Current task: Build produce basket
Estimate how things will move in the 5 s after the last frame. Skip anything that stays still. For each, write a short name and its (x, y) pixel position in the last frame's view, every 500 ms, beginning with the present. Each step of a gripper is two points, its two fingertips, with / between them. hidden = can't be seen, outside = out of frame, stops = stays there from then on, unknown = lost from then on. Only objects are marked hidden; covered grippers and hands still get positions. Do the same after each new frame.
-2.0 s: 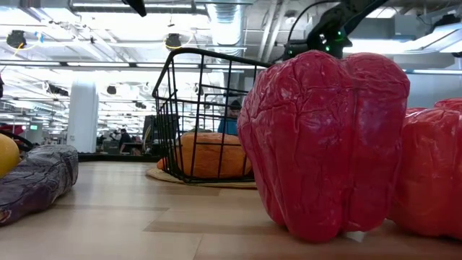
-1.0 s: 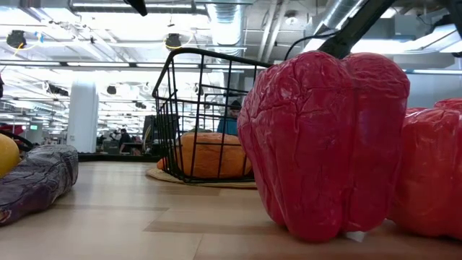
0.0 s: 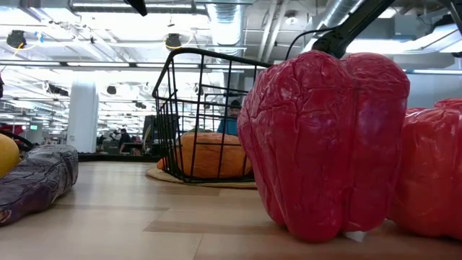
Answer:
yellow toy produce: hidden hidden hidden hidden hidden (280, 38) (270, 82) hidden hidden hidden hidden
black wire basket: (230, 116) (230, 116) (230, 116) (230, 116) (230, 116) (230, 116) (230, 116) (236, 116) (240, 116) stops
robot's left gripper: (145, 14)/(145, 14) (145, 14)/(145, 14) (146, 14)/(146, 14) (146, 14)/(146, 14) (146, 14)/(146, 14) (146, 14)/(146, 14) (145, 14)/(145, 14) (145, 14)/(145, 14) (145, 14)/(145, 14) (145, 14)/(145, 14) (135, 18)/(135, 18)
robot's right gripper: (307, 160)/(329, 160) (300, 164)/(321, 166) (310, 178)/(323, 178) (311, 177)/(322, 177) (302, 130)/(312, 132) (279, 59)/(288, 70) (261, 92)/(272, 103) (277, 127)/(289, 135) (276, 123)/(295, 136) (258, 91)/(282, 112) outside/(290, 27)

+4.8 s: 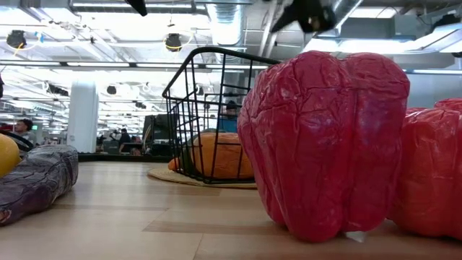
purple eggplant: (32, 183) (32, 183) (32, 183) (32, 183) (32, 183) (32, 183) (32, 183) (74, 164) (128, 162) (106, 156) hidden
robot's left gripper: (144, 15)/(144, 15) (106, 21)/(106, 21) outside (54, 43)/(41, 36) (80, 63)/(35, 52) (72, 116)/(27, 114) (71, 142)/(26, 145) (81, 157)/(39, 161) (94, 161)/(74, 162) (67, 158)/(65, 158) (46, 54)/(44, 53)
robot's right gripper: (250, 15)/(272, 47) outside/(309, 10) outside outside outside outside outside outside outside outside outside

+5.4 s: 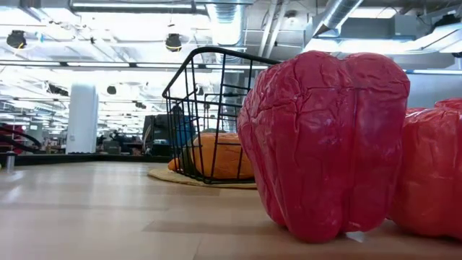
purple eggplant: hidden (258, 15) (247, 77) (234, 110) (229, 117) (224, 122) (224, 122) (224, 124) (224, 131) (224, 132) (224, 140)
robot's left gripper: outside (226, 21)/(226, 21) (220, 77)/(221, 77) (209, 108)/(209, 108) (199, 120)/(199, 120) (200, 119)/(200, 119) (200, 119)/(200, 119) (200, 120)/(200, 120) (201, 129)/(202, 129) (202, 129)/(204, 128) (208, 125)/(216, 120)

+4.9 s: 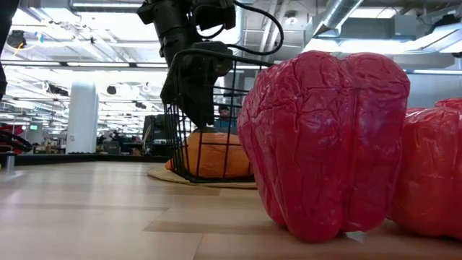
robot's left gripper: (204, 129)/(211, 125) (205, 91)/(212, 81) (146, 47)/(147, 45) (55, 52)/(58, 52) outside/(11, 73) outside/(16, 70) outside outside outside outside outside

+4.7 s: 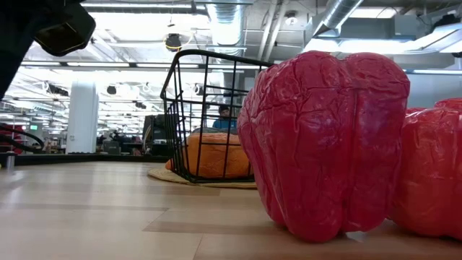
yellow lemon: hidden hidden hidden hidden (18, 154) (77, 90) (137, 27) (182, 14) (218, 34) (254, 53) hidden
robot's left gripper: outside outside outside outside outside outside (126, 6)/outside (218, 31)/(222, 22) (231, 90)/(230, 85) (256, 82)/(255, 76) (276, 100)/(277, 93)

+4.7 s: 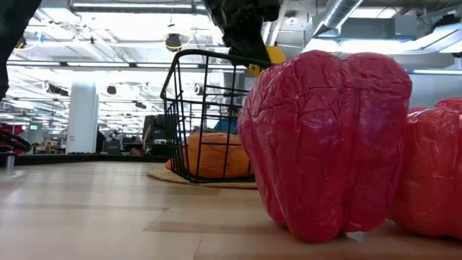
robot's left gripper: (268, 75)/(269, 69) (283, 97)/(284, 90) (285, 120)/(287, 114) (280, 141)/(284, 137) (284, 120)/(290, 111) (262, 56)/(265, 38) (187, 7)/outside outside outside outside outside
robot's right gripper: outside outside outside outside outside outside outside outside outside outside/(369, 20) (326, 21)/(348, 65)

